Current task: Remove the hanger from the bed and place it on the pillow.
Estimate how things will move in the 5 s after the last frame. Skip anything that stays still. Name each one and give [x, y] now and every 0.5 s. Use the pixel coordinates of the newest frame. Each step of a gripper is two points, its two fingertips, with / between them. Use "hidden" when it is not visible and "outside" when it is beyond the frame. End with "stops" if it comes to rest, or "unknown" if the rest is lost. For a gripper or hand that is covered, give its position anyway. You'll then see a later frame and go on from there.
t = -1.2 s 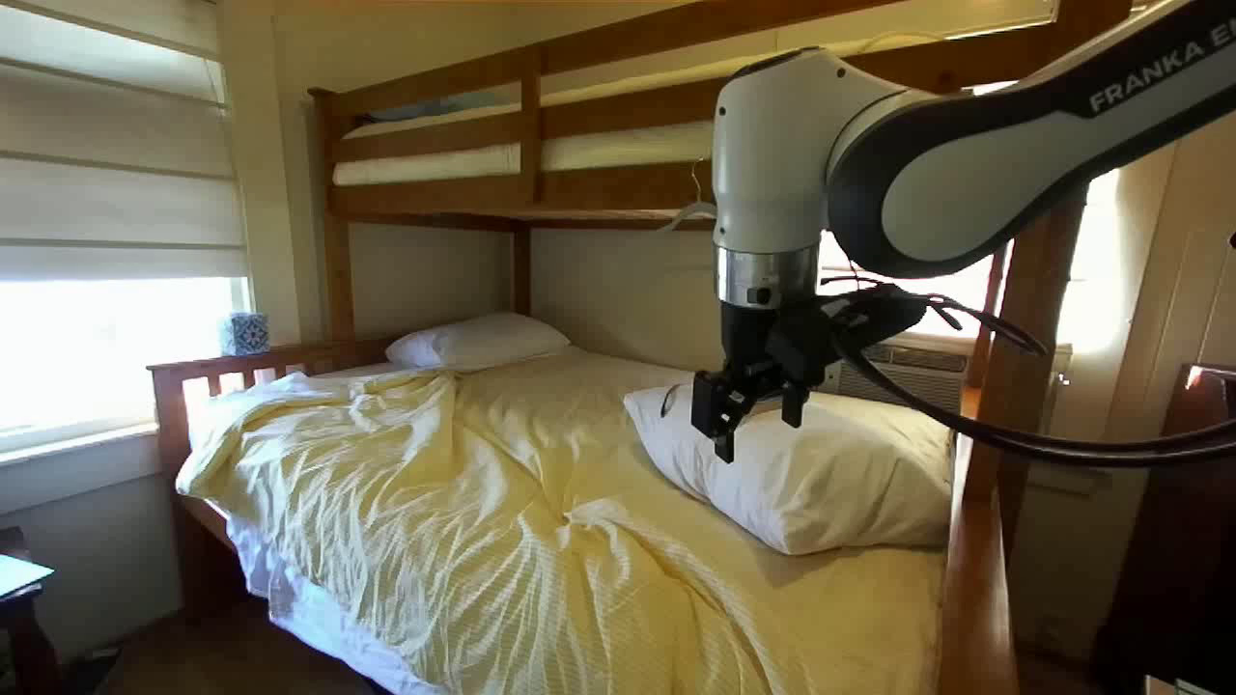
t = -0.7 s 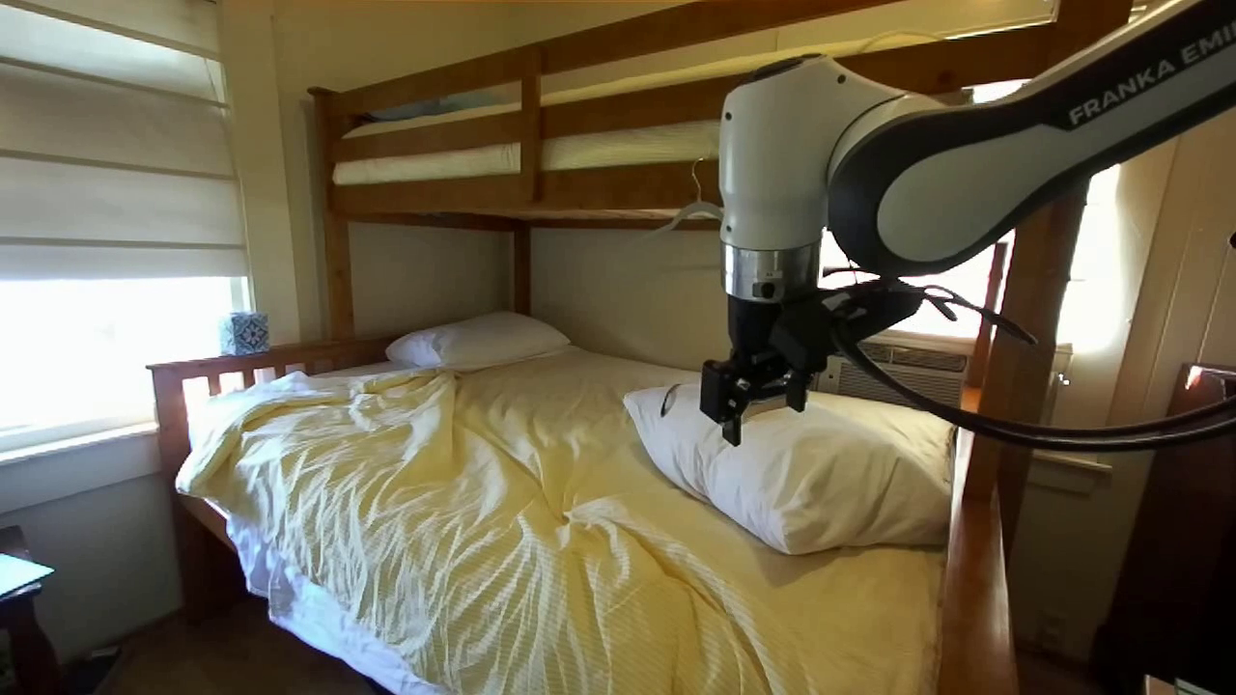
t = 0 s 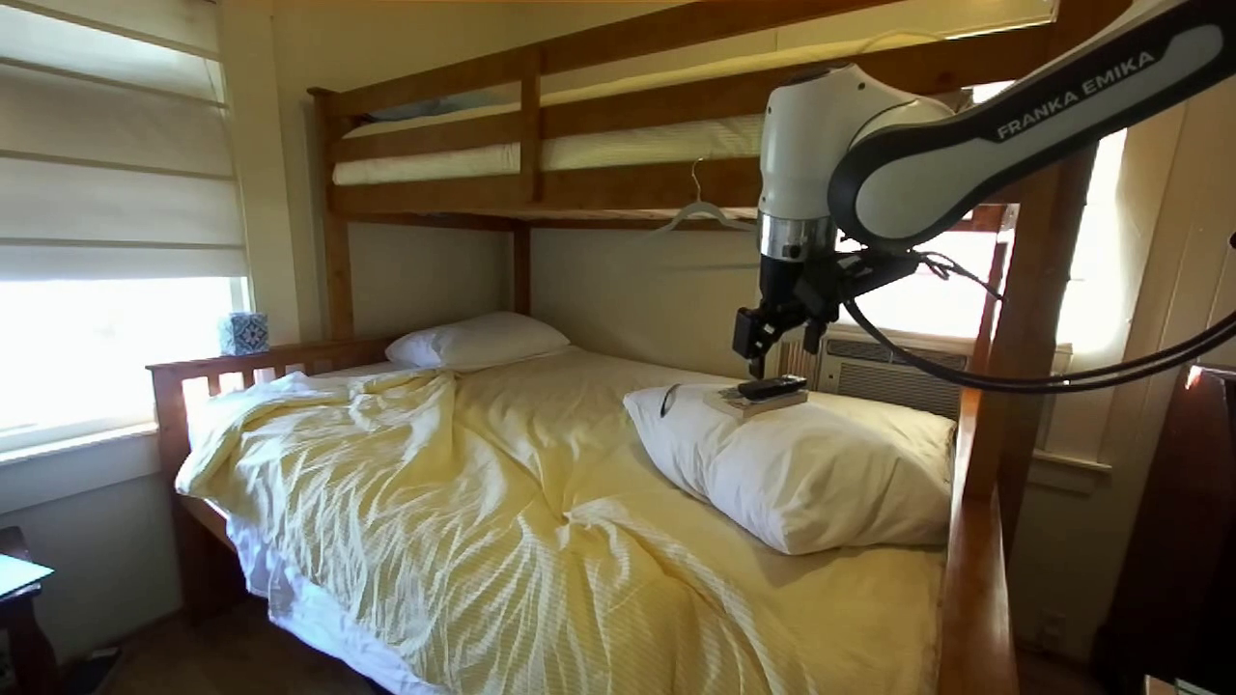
gripper: [808, 351]/[757, 374] [802, 336]/[758, 357] [789, 316]/[755, 329] [781, 317]/[747, 331] [765, 294]/[736, 311] [709, 251]/[689, 278] [716, 177]/[696, 213] [726, 174]/[703, 212] [764, 184]/[736, 225] [781, 204]/[751, 243] [806, 208]/[769, 241]

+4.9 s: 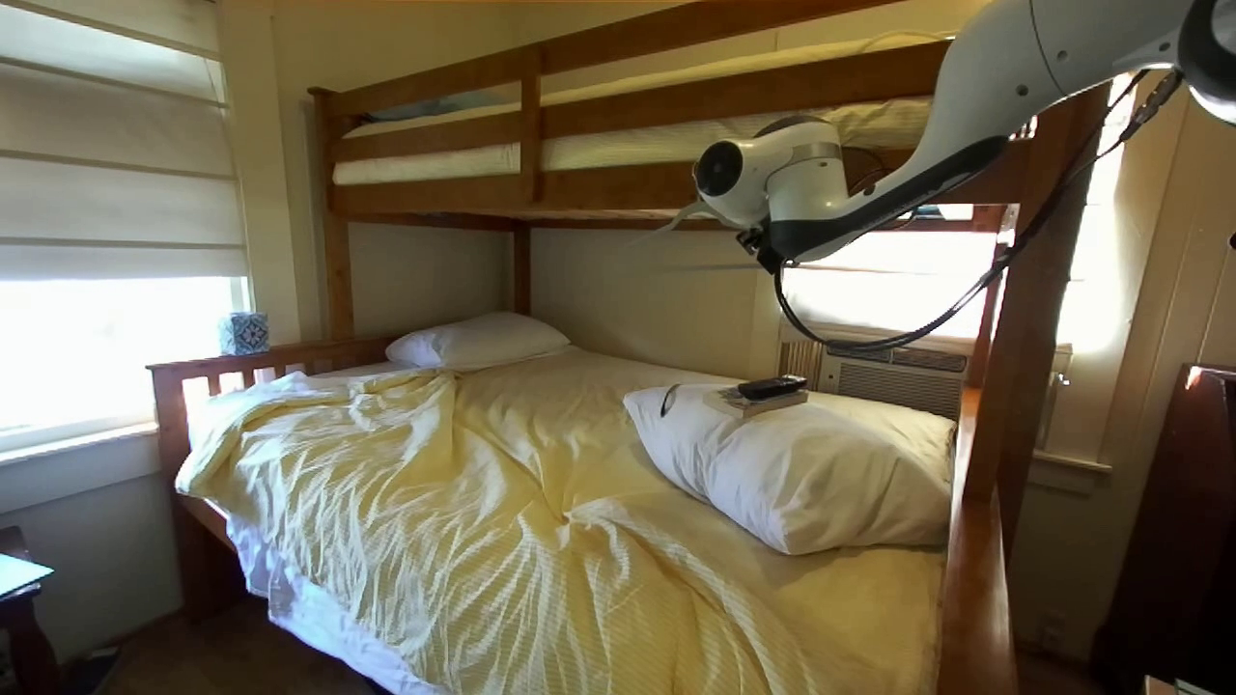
white clothes hanger: [709, 232] [709, 232] [709, 232] [700, 193] [690, 203] [683, 246] [738, 311] [760, 330] [801, 349] [818, 364] [812, 379]
gripper: [805, 207]/[768, 241] [797, 214]/[759, 242] [776, 222]/[755, 235] [751, 223]/[747, 226] [716, 238]/[714, 240] [738, 295]/[737, 297] [801, 333]/[800, 335] [827, 336]/[826, 338] [883, 346]/[883, 348] [902, 339]/[902, 343] [896, 321]/[890, 351]

